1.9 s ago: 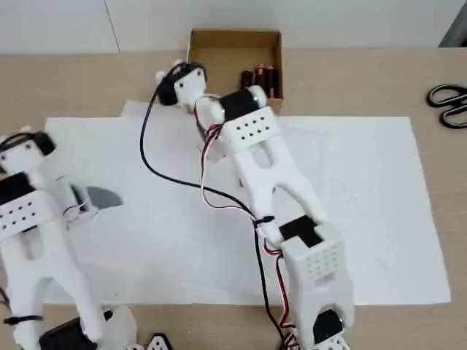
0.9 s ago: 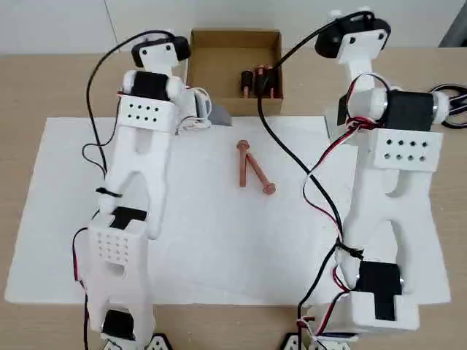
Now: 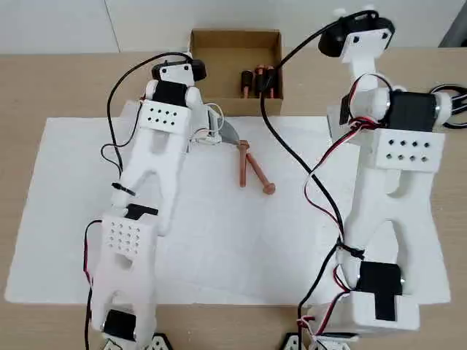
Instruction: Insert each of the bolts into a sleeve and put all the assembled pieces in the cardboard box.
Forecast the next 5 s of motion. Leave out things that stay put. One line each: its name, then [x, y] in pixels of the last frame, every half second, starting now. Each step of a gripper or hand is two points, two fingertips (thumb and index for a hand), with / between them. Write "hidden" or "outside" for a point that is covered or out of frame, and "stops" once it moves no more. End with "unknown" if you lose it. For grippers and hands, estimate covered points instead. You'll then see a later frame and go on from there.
copper-colored bolt: [243, 163] [243, 163] [243, 163] [237, 163] [229, 163] [221, 164] [227, 149] [212, 129] [201, 142] [204, 139] [224, 96]
black sleeve: hidden hidden hidden hidden hidden hidden hidden [350, 104] hidden [316, 178] [313, 180]
left gripper: [197, 142]/[240, 144] [206, 148]/[247, 151] [214, 153]/[254, 157] [216, 155]/[248, 158] [217, 155]/[238, 157] [217, 155]/[228, 157] [226, 141]/[235, 143] [210, 120]/[219, 122] [199, 132]/[208, 133] [200, 125]/[209, 126] [220, 96]/[232, 97]
right gripper: [340, 124]/[357, 122] [340, 124]/[357, 122] [340, 124]/[357, 122] [340, 124]/[357, 122] [340, 124]/[357, 122] [340, 124]/[357, 122] [340, 122]/[357, 120] [336, 125]/[354, 121] [315, 171]/[334, 167] [306, 179]/[325, 177] [303, 179]/[322, 179]

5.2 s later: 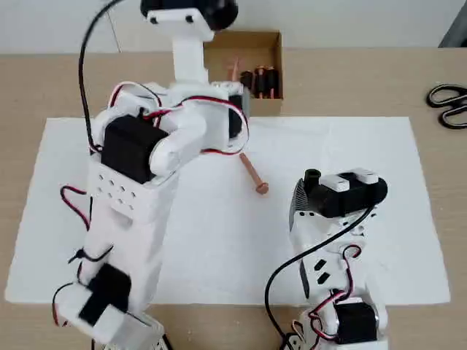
copper-colored bolt: [233, 79] [240, 113] [262, 122] [265, 129] [260, 135] [256, 140] [264, 145] [263, 148] [260, 158] [264, 171] [269, 185]
black sleeve: [312, 181] [297, 181] [287, 182] [283, 184] [275, 186] [268, 189] [267, 190] [266, 191] [267, 190] [269, 188] [270, 186]
left gripper: [228, 85]/[241, 85] [233, 111]/[246, 111] [255, 119]/[267, 119] [258, 125]/[272, 125] [254, 130]/[268, 131] [250, 135]/[265, 137] [259, 140]/[273, 143] [257, 145]/[271, 147] [255, 155]/[269, 157] [256, 166]/[274, 171] [257, 176]/[282, 187]
right gripper: [301, 179]/[321, 179] [286, 178]/[306, 178] [277, 180]/[297, 179] [272, 183]/[292, 180] [265, 187]/[285, 182] [258, 191]/[277, 185] [257, 192]/[277, 186] [256, 193]/[275, 187] [258, 193]/[277, 186] [260, 191]/[279, 184] [262, 188]/[281, 182]

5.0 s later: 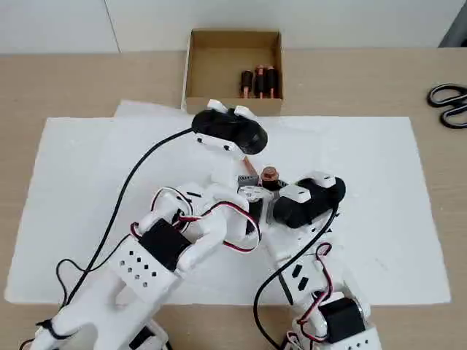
copper-colored bolt: [269, 185] [289, 163] [295, 59] hidden hidden [217, 85] [203, 87] stops
black sleeve: [270, 186] [289, 164] [295, 60] hidden hidden [217, 83] [202, 87] stops
left gripper: [257, 176]/[282, 187] [122, 142]/[183, 146] [64, 151]/[135, 145] [60, 160]/[131, 153] [61, 161]/[132, 155] [66, 157]/[138, 153] [90, 161]/[166, 167] [94, 218]/[169, 219] [107, 220]/[164, 222] [97, 230]/[153, 228] [97, 230]/[153, 228]
right gripper: [262, 188]/[281, 182] [278, 165]/[298, 161] [286, 63]/[304, 60] [258, 55]/[275, 50] [243, 54]/[271, 46] [245, 33]/[291, 24] [274, 9]/[339, 7] [335, 59]/[424, 59] [322, 179]/[379, 182] [305, 203]/[358, 202] [293, 208]/[343, 203]

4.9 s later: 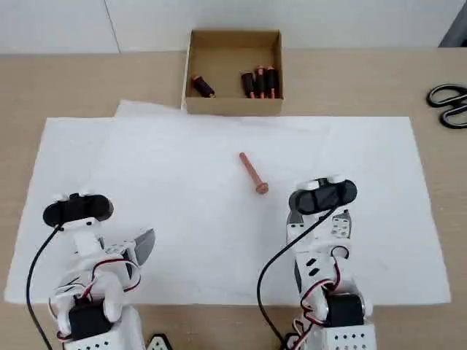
left gripper: [97, 230]/[153, 228] [97, 230]/[153, 228] [97, 230]/[153, 228] [97, 230]/[153, 228] [97, 230]/[153, 228] [97, 230]/[153, 228] [97, 230]/[153, 228] [97, 230]/[153, 228] [93, 217]/[148, 211] [53, 214]/[109, 201] [47, 184]/[112, 175]
right gripper: [293, 206]/[344, 202] [294, 213]/[342, 208] [294, 213]/[342, 208] [294, 213]/[342, 208] [294, 213]/[342, 208] [291, 214]/[339, 208] [277, 218]/[325, 208] [291, 212]/[340, 207] [300, 209]/[350, 206] [336, 203]/[404, 204] [355, 159]/[436, 153]
hand on the right: outside [308, 80]/[303, 73] [231, 98]/[225, 96] outside outside outside outside outside outside outside outside

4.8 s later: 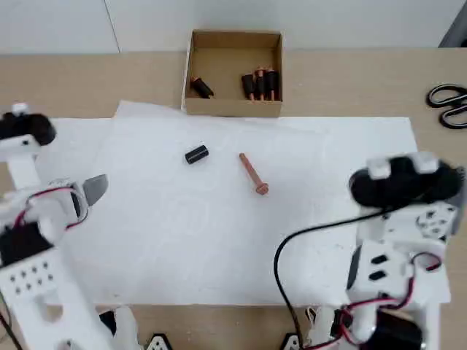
left gripper: [42, 186]/[107, 174] [55, 182]/[121, 176] [60, 191]/[125, 187] [70, 207]/[133, 206] stops
right gripper: [372, 175]/[463, 167] [329, 136]/[397, 131] [218, 141]/[270, 132] [184, 155]/[228, 147] [182, 151]/[222, 152] [182, 149]/[216, 163] [182, 155]/[211, 168] [183, 158]/[207, 168] [183, 160]/[203, 168] [188, 157]/[204, 164] [209, 139]/[225, 144]

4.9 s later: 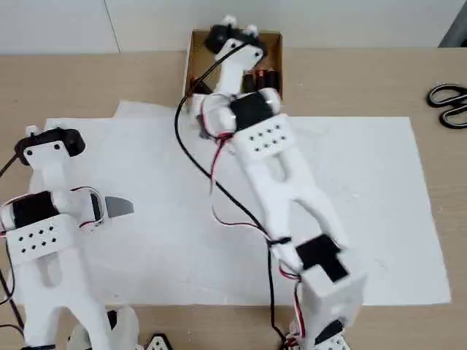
black sleeve: hidden hidden hidden [278, 179] [284, 183] [286, 188] [286, 190] [285, 190] hidden hidden hidden
left gripper: [71, 209]/[134, 208] [71, 209]/[134, 208] [71, 209]/[134, 208] [71, 209]/[134, 208] [71, 209]/[134, 208] [71, 209]/[134, 208] [71, 209]/[134, 208] [71, 209]/[134, 208] [91, 199]/[154, 201] [126, 184]/[186, 190] [147, 174]/[205, 184]
right gripper: [205, 136]/[221, 141] [227, 152]/[243, 155] [249, 167]/[265, 168] [271, 183]/[287, 182] [276, 187]/[292, 183] [278, 190]/[294, 185] [278, 192]/[294, 187] [277, 192]/[293, 187] [299, 180]/[316, 177] [337, 160]/[354, 160] [359, 147]/[377, 149]

